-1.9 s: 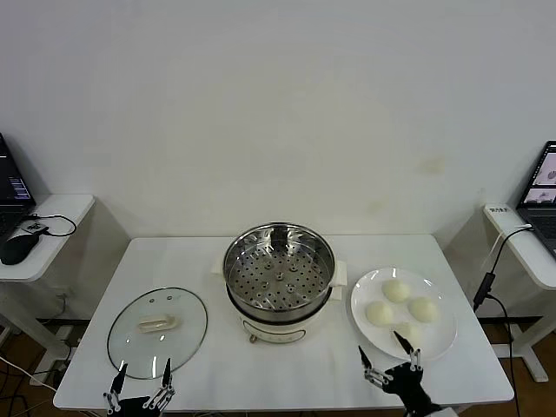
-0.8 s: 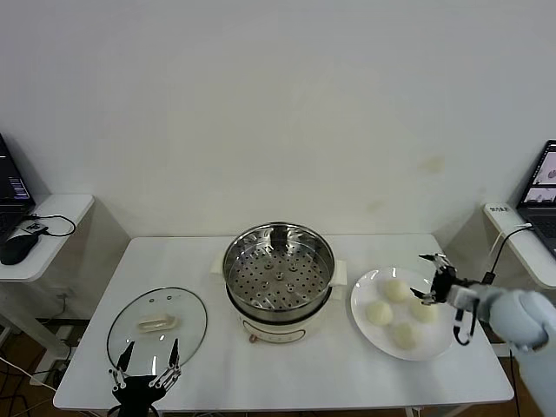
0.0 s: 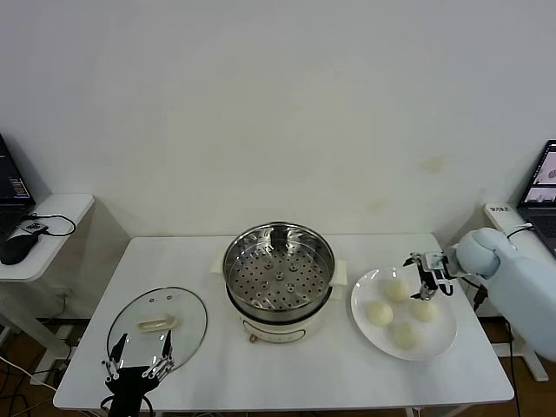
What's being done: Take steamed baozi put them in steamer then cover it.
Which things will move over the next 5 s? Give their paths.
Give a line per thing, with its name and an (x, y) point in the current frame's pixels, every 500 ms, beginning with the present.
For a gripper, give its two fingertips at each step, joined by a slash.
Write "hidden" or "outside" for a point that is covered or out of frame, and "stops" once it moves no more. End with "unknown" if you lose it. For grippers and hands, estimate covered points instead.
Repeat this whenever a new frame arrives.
white baozi: (396, 290) (396, 290) (396, 290) (398, 284) (389, 243) (327, 209) (291, 232) (277, 246) (279, 251) stops
robot's left gripper: (124, 334)/(167, 331) (119, 332)/(162, 329) (119, 332)/(162, 328) (119, 331)/(162, 327) (121, 325)/(163, 322) (116, 320)/(159, 318) (112, 320)/(155, 316) (112, 320)/(155, 316) (112, 320)/(155, 316) (109, 315)/(153, 312) (110, 309)/(155, 307)
robot's right gripper: (403, 271)/(410, 300) (395, 277)/(402, 305) (394, 281)/(400, 302) (396, 272)/(402, 292) (372, 219)/(379, 242) (303, 205)/(314, 228) (270, 232)/(289, 248) (267, 244)/(288, 255) (267, 243)/(294, 257) (294, 222)/(316, 248) (369, 242)/(382, 275)

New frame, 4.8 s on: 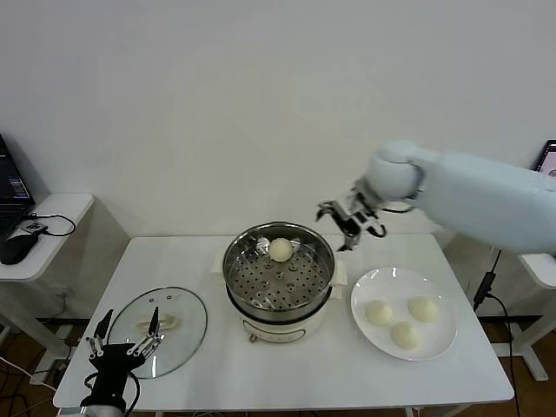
white baozi: (379, 313) (379, 313) (379, 313) (379, 313) (379, 313) (379, 313) (382, 301) (373, 264) (320, 242) (291, 250) (272, 259)
robot's left gripper: (110, 310)/(154, 308) (111, 310)/(154, 308) (106, 314)/(150, 312) (103, 315)/(147, 313) (101, 316)/(145, 313) (101, 316)/(145, 313) (99, 314)/(143, 311) (101, 310)/(145, 308) (96, 310)/(141, 307) (93, 307)/(138, 303) (91, 307)/(136, 303)
robot's right gripper: (339, 229)/(356, 260) (394, 267)/(406, 301) (397, 293)/(408, 326) (386, 300)/(395, 331) (379, 301)/(387, 330) (377, 305)/(383, 328) (384, 294)/(390, 316) (373, 243)/(377, 267) (311, 232)/(313, 256) (267, 250)/(268, 273) (253, 260)/(253, 282)

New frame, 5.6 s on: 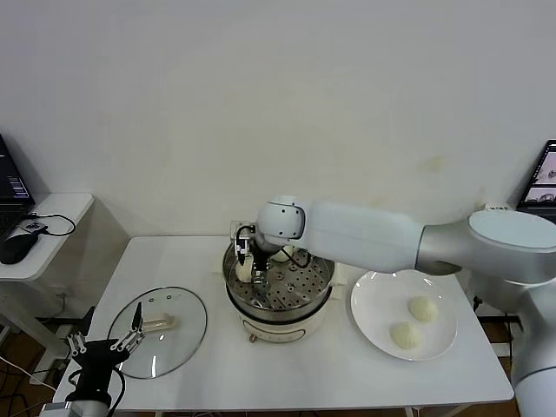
white baozi: (406, 335) (406, 335) (406, 335) (406, 335) (406, 335) (406, 335) (406, 335) (406, 325) (393, 280) (342, 248) (302, 258)
robot's left gripper: (91, 307)/(136, 303) (94, 304)/(140, 300) (101, 309)/(146, 306) (103, 312)/(147, 309) (98, 314)/(142, 311) (96, 314)/(140, 310) (96, 314)/(140, 310) (95, 313)/(139, 309) (97, 308)/(141, 305) (93, 304)/(138, 300) (85, 302)/(132, 298)
robot's right gripper: (255, 251)/(256, 282) (307, 234)/(313, 266) (385, 258)/(397, 292) (415, 294)/(429, 328) (413, 317)/(427, 351) (407, 323)/(418, 356) (404, 326)/(412, 352) (404, 320)/(410, 342) (394, 267)/(399, 289) (334, 230)/(341, 252) (278, 256)/(292, 276)

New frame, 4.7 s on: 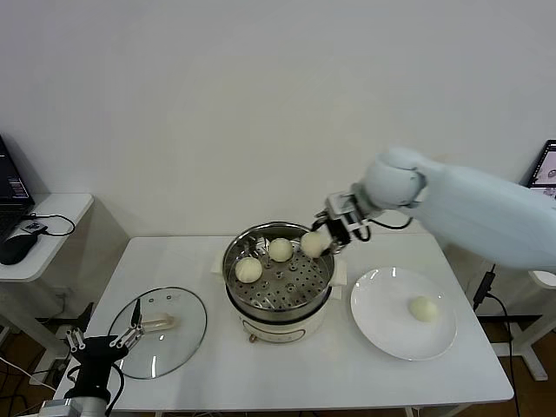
white baozi: (314, 244) (294, 267) (274, 289) stops
white baozi: (423, 309) (423, 309) (423, 309) (423, 309) (423, 309) (423, 309) (423, 309) (423, 309) (423, 308) (422, 307) (424, 288)
robot's right gripper: (306, 238)/(315, 260) (269, 270)/(285, 287) (267, 286)/(286, 300) (266, 271)/(293, 293) (306, 236)/(324, 267) (390, 254)/(402, 287) (426, 286)/(437, 319) (430, 298)/(439, 328) (422, 297)/(429, 327) (420, 299)/(425, 320) (420, 279)/(425, 300)

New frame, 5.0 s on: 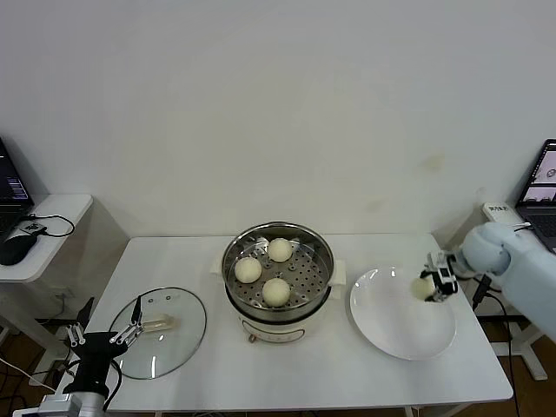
white baozi: (424, 288) (376, 240) (322, 244) (304, 261) (305, 268) stops
robot's left gripper: (90, 298)/(136, 296) (94, 295)/(139, 293) (91, 295)/(137, 292) (87, 293)/(134, 291) (87, 293)/(133, 290) (85, 290)/(132, 287) (86, 293)/(132, 289) (92, 296)/(137, 295) (94, 293)/(133, 307) (131, 319)/(147, 339) (141, 315)/(152, 336)
robot's right gripper: (420, 279)/(425, 300) (372, 231)/(375, 254) (316, 236)/(317, 260) (307, 255)/(308, 277) (306, 259)/(306, 283) (306, 239)/(305, 270) (315, 220)/(300, 251) (357, 208)/(327, 231) (439, 253)/(400, 260) (503, 287)/(458, 285) (516, 305)/(470, 301)

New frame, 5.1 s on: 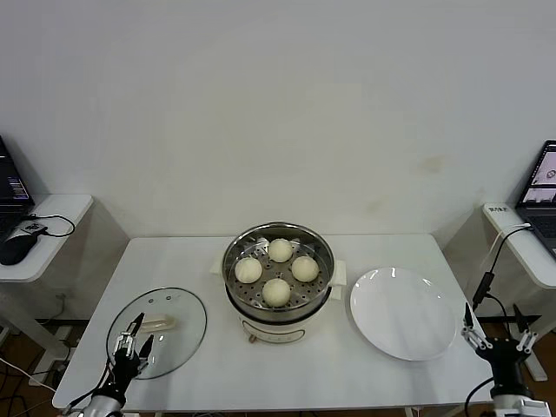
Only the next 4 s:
glass lid with cream handle: (157, 333) (157, 333) (156, 332) (154, 331) (144, 328) (130, 301) (154, 273) (212, 261) (255, 259)
robot's left gripper: (142, 314)/(152, 335) (144, 303)/(153, 324) (145, 289)/(153, 310) (146, 292)/(151, 304) (141, 295)/(142, 297) (109, 269)/(110, 271) (135, 234)/(136, 237) (201, 221)/(202, 223) (253, 215)/(253, 218)
robot's right gripper: (518, 307)/(471, 304) (518, 315)/(472, 311) (516, 320)/(470, 315) (512, 321)/(467, 318) (506, 319)/(462, 317) (494, 316)/(450, 315) (472, 317)/(430, 318) (451, 321)/(411, 323) (439, 324)/(401, 328)

